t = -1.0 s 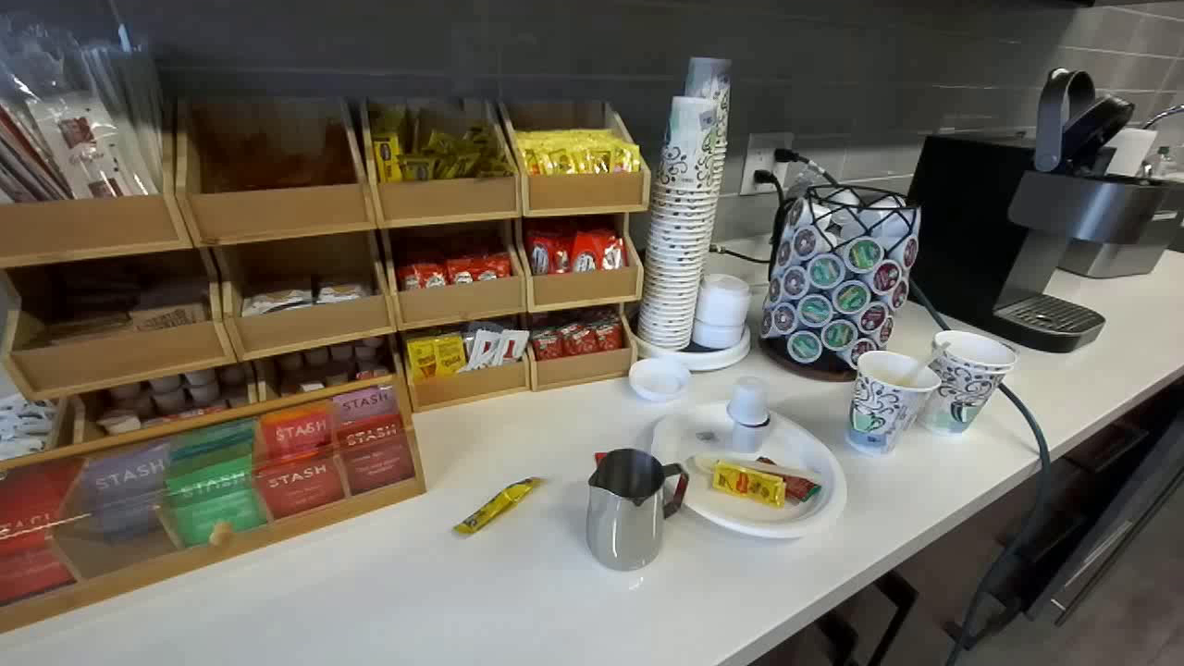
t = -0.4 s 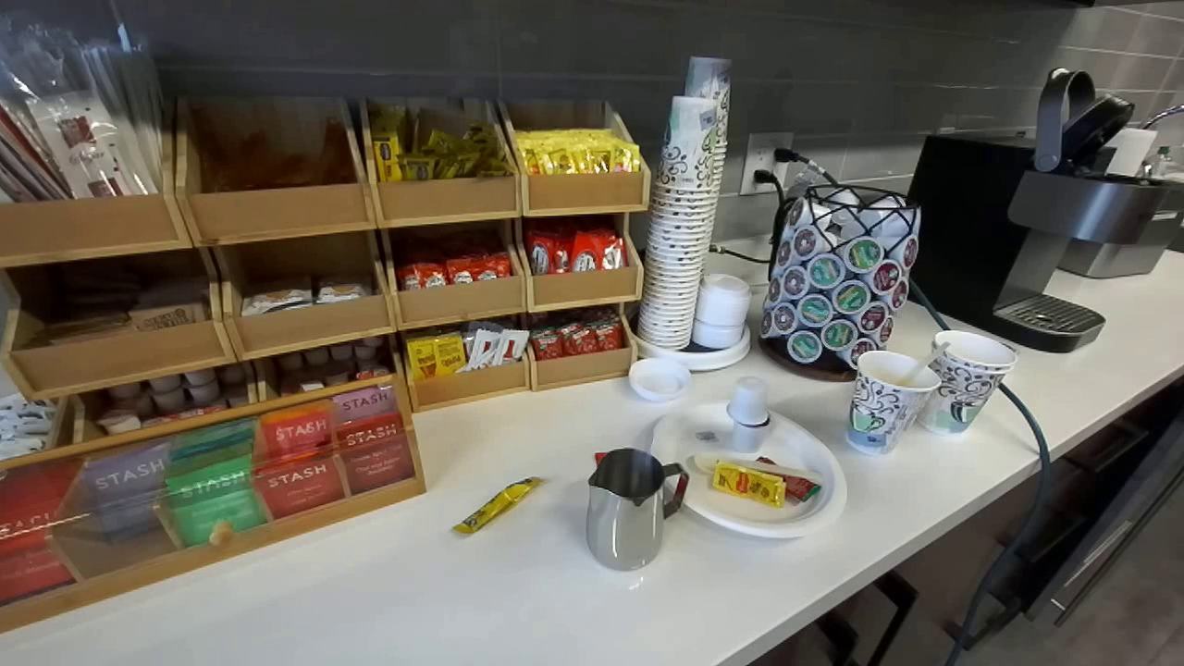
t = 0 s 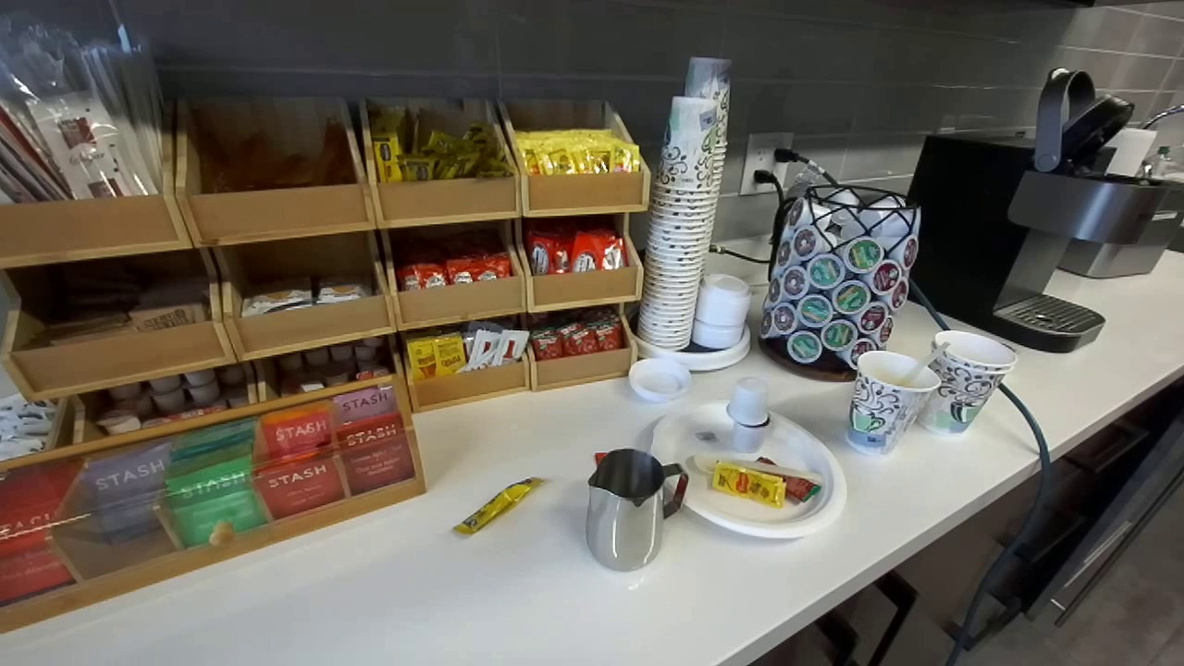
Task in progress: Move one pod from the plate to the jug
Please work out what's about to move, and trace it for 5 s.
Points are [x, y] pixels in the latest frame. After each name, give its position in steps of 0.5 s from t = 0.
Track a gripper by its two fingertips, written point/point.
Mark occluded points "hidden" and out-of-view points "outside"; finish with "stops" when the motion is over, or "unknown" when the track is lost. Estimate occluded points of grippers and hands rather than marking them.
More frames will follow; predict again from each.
white coffee pod: [747, 401] [747, 401] [747, 401] [747, 401] [747, 401] [747, 401] [747, 401] [747, 401] [749, 401] [726, 381] [699, 389]
gripper: outside [1064, 195]/[974, 257] [1035, 214]/[955, 280] [918, 281]/[839, 322] [871, 354]/[790, 389] [841, 346]/[762, 372] [815, 366]/[742, 378] [796, 388]/[730, 396] [773, 398]/[738, 400] [753, 381]/[724, 384] [701, 370]/[671, 378]

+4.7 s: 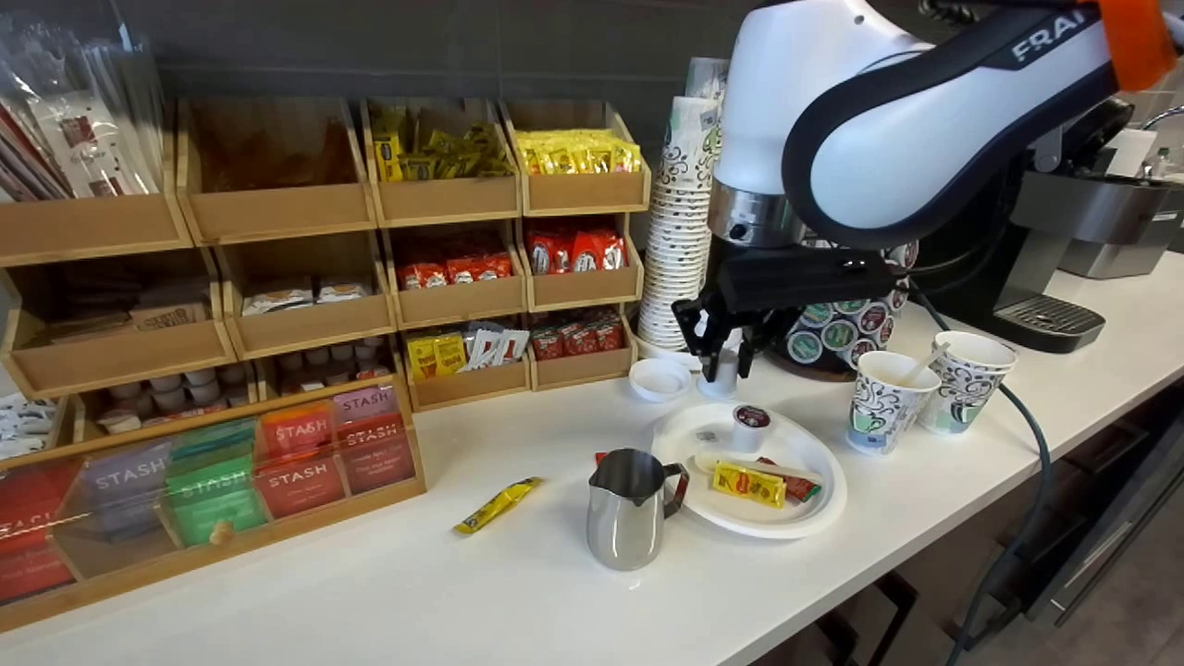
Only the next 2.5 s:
white coffee pod: [718, 374] [690, 397] [662, 420] [636, 442] hidden hidden
gripper: [739, 371]/[710, 375] [679, 381]/[650, 391] [666, 408]/[640, 427] [657, 413]/[634, 436] [651, 403]/[614, 442] [704, 367]/[649, 412]

